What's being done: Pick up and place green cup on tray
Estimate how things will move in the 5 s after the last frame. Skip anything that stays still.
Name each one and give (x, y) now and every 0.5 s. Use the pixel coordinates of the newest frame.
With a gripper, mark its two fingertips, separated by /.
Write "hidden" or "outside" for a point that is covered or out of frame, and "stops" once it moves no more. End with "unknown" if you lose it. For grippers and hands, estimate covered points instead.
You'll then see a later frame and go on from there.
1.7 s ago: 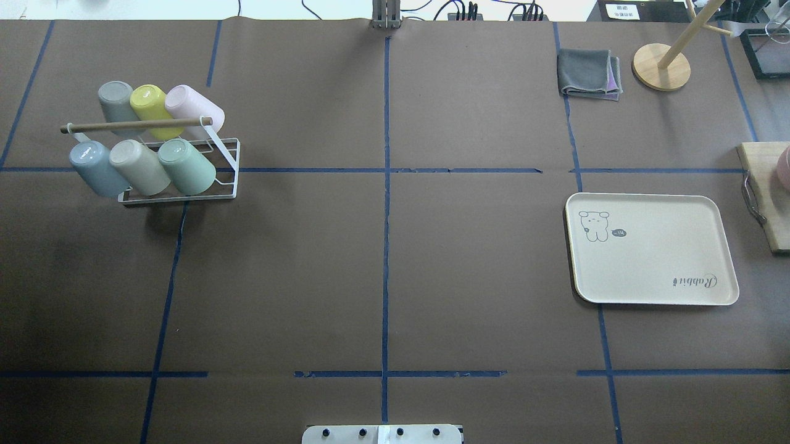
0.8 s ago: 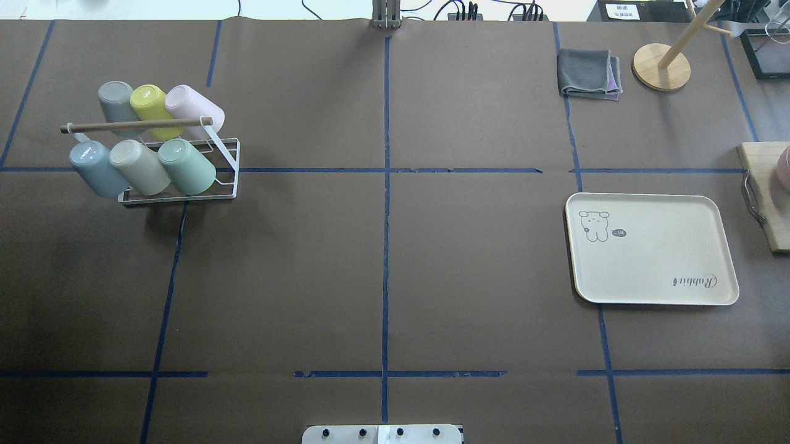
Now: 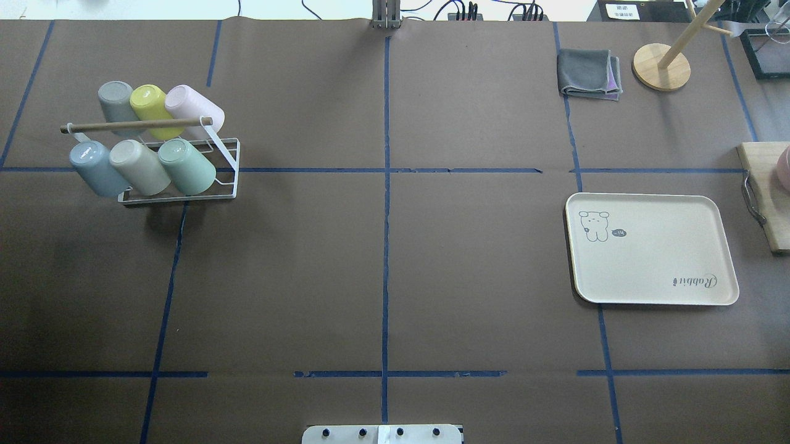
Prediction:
robot's right gripper: outside outside outside outside (754, 212)/outside (728, 230)/(772, 232) (709, 244)/(752, 247) (706, 249)/(749, 252) (708, 251)/(748, 254) (714, 253)/(735, 254) (719, 252)/(725, 252)

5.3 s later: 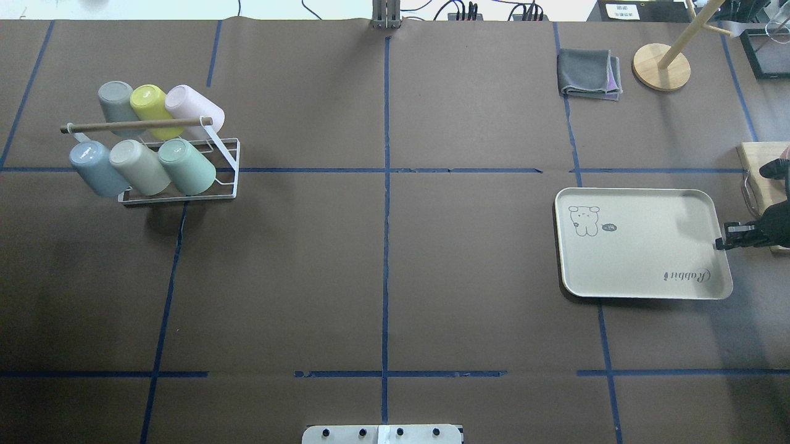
cream rectangular tray: (643, 243) (629, 217) (568, 190) (466, 195) (401, 222) (389, 234) (388, 242) stops
robot's left gripper: outside outside outside outside outside outside outside outside outside outside outside/(13, 148)
robot's right gripper: (719, 245)/(721, 246) (719, 222)/(721, 222) (665, 181)/(667, 182) (548, 198)/(550, 198) (480, 228)/(483, 228) (471, 238)/(473, 238) (469, 241)/(472, 242) (460, 229)/(493, 237) (490, 191)/(533, 206) (552, 160)/(602, 171) (607, 163)/(658, 167)

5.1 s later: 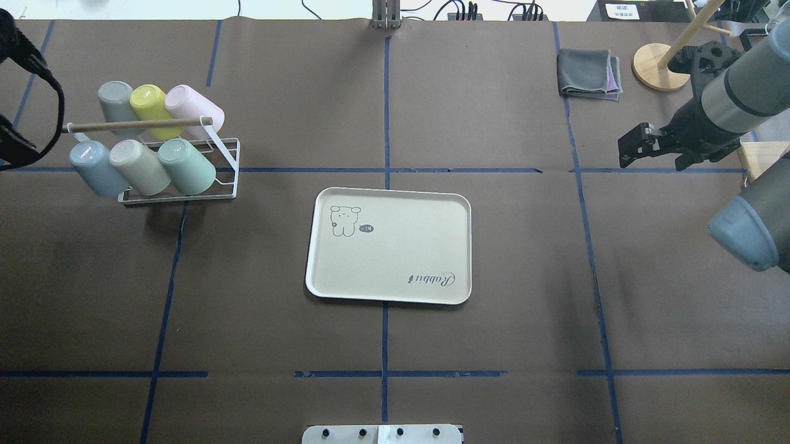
robot's left gripper: outside/(29, 151) (40, 99)/(68, 163) (100, 115)/(94, 175) (138, 125)/(104, 173) (178, 146)/(135, 184) (197, 153)/(154, 186) (208, 161)/(166, 190) (212, 161)/(170, 189) (207, 152)/(166, 180) (203, 149)/(163, 177) (200, 146)/(162, 172)
robot's right gripper: (623, 164)/(674, 167) (656, 174)/(708, 173) (685, 175)/(737, 171) stops

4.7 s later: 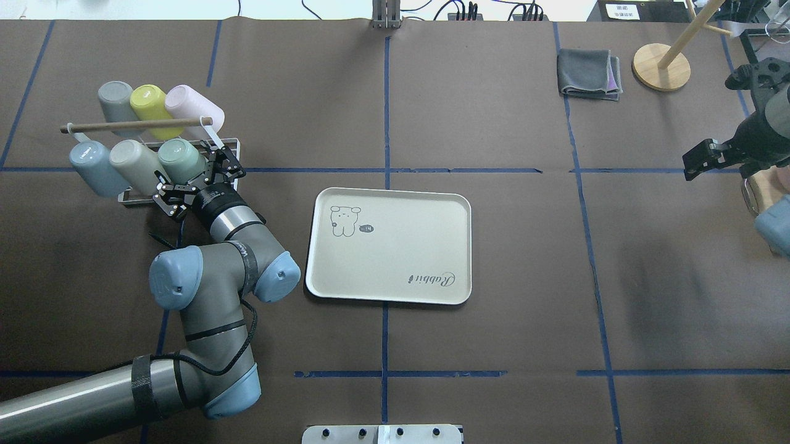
green cup: (186, 166) (185, 163) (181, 155) (178, 148) (176, 143) (173, 140) (166, 134) (146, 114) (125, 94) (140, 92) (213, 121)
robot's left gripper: (201, 147)/(161, 174) (199, 146)/(164, 171) (194, 142)/(165, 163) (192, 134)/(162, 155) (191, 131)/(161, 153) (189, 128)/(159, 150) (185, 123)/(153, 145) (167, 103)/(134, 128) (143, 65)/(112, 97) (141, 73)/(136, 118) (200, 106)/(222, 148)

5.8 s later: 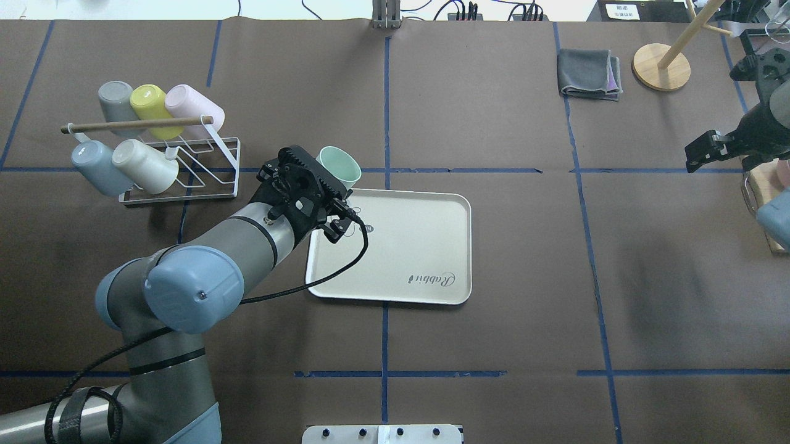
green cup: (336, 170) (353, 197) (367, 209) (381, 213) (386, 214) (388, 216) (385, 222) stops
robot's left gripper: (316, 165)/(346, 192) (346, 192)/(376, 213) (359, 208)/(385, 228) (374, 209)/(399, 228) (380, 209)/(405, 229) (379, 209)/(406, 231) (377, 207)/(407, 233) (376, 204)/(410, 232) (381, 179)/(418, 210) (333, 125)/(373, 157) (200, 80)/(244, 103)

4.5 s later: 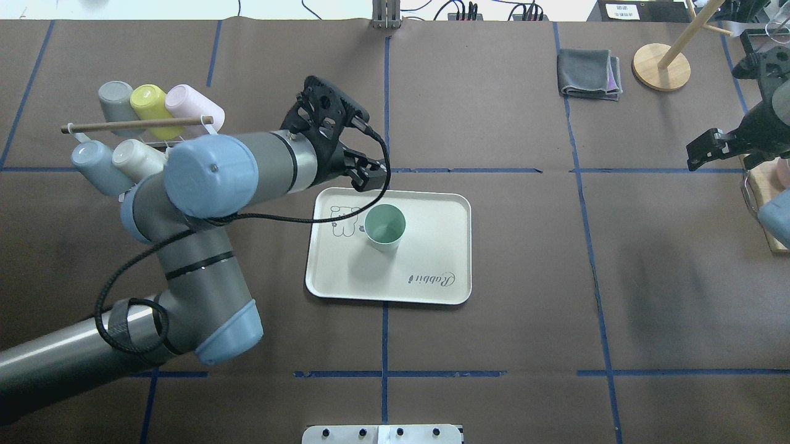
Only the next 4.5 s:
robot's left gripper: (341, 131)/(381, 162) (218, 83)/(262, 107) (28, 57)/(70, 64) outside outside outside outside stops
robot's right gripper: (691, 167)/(743, 165) (692, 158)/(744, 157) (736, 140)/(789, 140) outside outside outside outside outside outside outside

